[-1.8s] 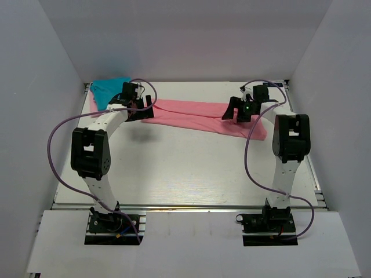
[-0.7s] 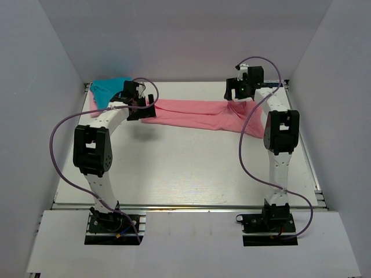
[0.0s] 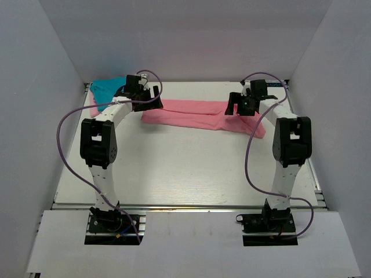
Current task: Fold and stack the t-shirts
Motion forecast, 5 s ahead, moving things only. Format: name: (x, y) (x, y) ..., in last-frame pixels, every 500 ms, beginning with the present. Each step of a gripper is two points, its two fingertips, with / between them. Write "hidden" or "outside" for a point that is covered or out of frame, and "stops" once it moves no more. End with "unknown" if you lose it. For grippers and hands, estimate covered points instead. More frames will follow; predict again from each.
pink t-shirt: (205, 116) (205, 116) (205, 116) (205, 116) (203, 121) (198, 135) (192, 152) (192, 152) (197, 141) (201, 131) (201, 131)
robot's left gripper: (148, 109)/(163, 107) (154, 113)/(167, 110) (154, 104)/(168, 102) (157, 103)/(170, 102) (151, 120)/(166, 118) (174, 186)/(188, 186) (178, 173)/(192, 177) (152, 143)/(171, 142) (140, 144)/(158, 140) (145, 137)/(163, 134) (137, 158)/(155, 154)
robot's right gripper: (225, 114)/(239, 114) (226, 99)/(240, 100) (230, 97)/(245, 98) (234, 106)/(250, 108) (228, 112)/(243, 115) (198, 105)/(210, 108) (195, 103)/(209, 103) (189, 118)/(205, 117) (191, 116)/(206, 116) (198, 101)/(212, 100) (176, 141)/(191, 136)

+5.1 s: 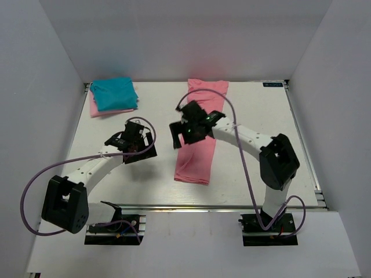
robot's left gripper: (137, 160)/(155, 155) (135, 163)/(152, 157) (135, 161)/(153, 155) (135, 161)/(153, 155) (138, 160)/(155, 154) (142, 157)/(159, 153) (144, 158)/(161, 155) stops
robot's right gripper: (175, 147)/(191, 141) (173, 170)/(191, 166) (176, 169)/(186, 168) (182, 172)/(182, 172) (187, 170)/(187, 170) (197, 170)/(197, 170) (212, 169)/(212, 169) (224, 171)/(224, 171) (215, 174)/(215, 174) (199, 182)/(203, 180) (180, 182)/(196, 174)

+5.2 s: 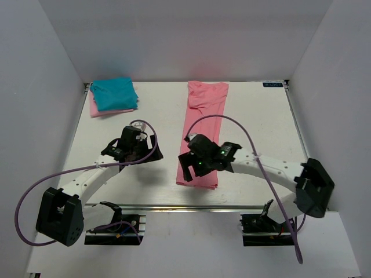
pink t-shirt: (202, 134) (202, 134) (202, 134) (203, 137) (204, 139) (206, 126) (206, 122) (206, 118) stops
robot's left gripper: (146, 160)/(163, 156) (164, 170)/(178, 171) (174, 177)/(182, 178) (179, 181)/(179, 181) (179, 184)/(179, 184) (188, 154)/(188, 154) (187, 129)/(187, 129) (187, 117)/(187, 117) (190, 118)/(190, 118) (178, 109)/(193, 106) (173, 107)/(187, 105)
robot's right gripper: (185, 178)/(201, 170) (206, 178)/(221, 178) (209, 180)/(219, 181) (218, 187)/(218, 187) (218, 188)/(218, 188) (218, 161)/(218, 161) (224, 136)/(224, 136) (224, 122)/(224, 122) (223, 123)/(223, 123) (216, 108)/(228, 116) (219, 106)/(231, 113)

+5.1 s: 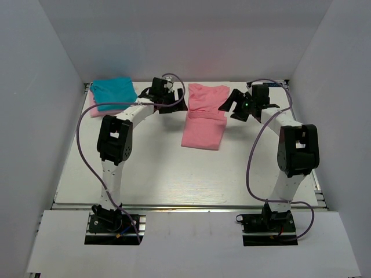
robot's left gripper: (173, 112)/(187, 110) (175, 112)/(189, 112) (185, 114)/(194, 116) (192, 111)/(193, 111) (190, 114)/(190, 114) (190, 107)/(190, 107) (185, 107)/(191, 108) (173, 108)/(188, 110) (170, 131)/(185, 134) (176, 137)/(188, 139) (184, 142)/(188, 142)
robot's right gripper: (219, 109)/(231, 116) (218, 116)/(231, 122) (218, 117)/(228, 122) (220, 119)/(221, 120) (218, 116)/(218, 116) (217, 116)/(217, 116) (212, 109)/(224, 113) (218, 109)/(231, 113) (211, 142)/(224, 146) (208, 140)/(219, 144) (213, 145)/(215, 146)

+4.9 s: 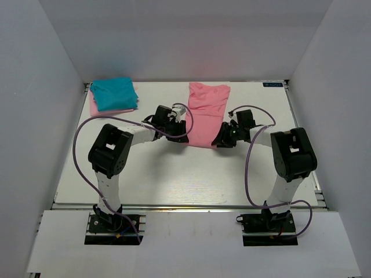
pink t-shirt: (205, 115) (205, 116) (202, 137) (200, 138) (198, 138) (198, 137) (199, 132) stops
robot's left gripper: (183, 140)/(189, 141) (186, 143)/(186, 143) (180, 159)/(180, 159) (184, 137)/(184, 137) (186, 122)/(186, 122) (187, 113)/(187, 113) (192, 110)/(192, 110) (179, 107)/(195, 104) (189, 101)/(203, 101) (195, 109)/(208, 109) (197, 107)/(210, 107)
robot's right gripper: (212, 144)/(216, 146) (214, 148)/(214, 148) (221, 165)/(221, 165) (222, 149)/(222, 149) (216, 144)/(216, 144) (217, 132)/(217, 132) (222, 122)/(223, 122) (225, 111)/(236, 113) (205, 116)/(212, 118) (202, 126)/(207, 131) (207, 132)/(213, 136)

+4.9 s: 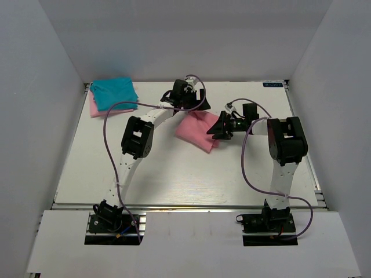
pink t-shirt: (201, 130) (201, 129) (201, 129) (203, 129) (206, 131) (194, 126) (170, 110) (144, 94) (128, 86) (121, 89) (118, 89)
robot's left gripper: (197, 107)/(210, 107) (189, 95)/(204, 96) (180, 100)/(196, 103) (182, 120)/(191, 123) (195, 125)/(195, 125) (187, 122)/(187, 122) (164, 100)/(164, 100) (138, 74)/(138, 74) (117, 71)/(117, 71) (105, 80)/(105, 80) (93, 84)/(100, 84)
robot's right gripper: (207, 133)/(213, 137) (211, 126)/(219, 127) (217, 130)/(228, 131) (219, 133)/(232, 134) (222, 136)/(235, 137) (230, 136)/(245, 138) (235, 135)/(252, 138) stops

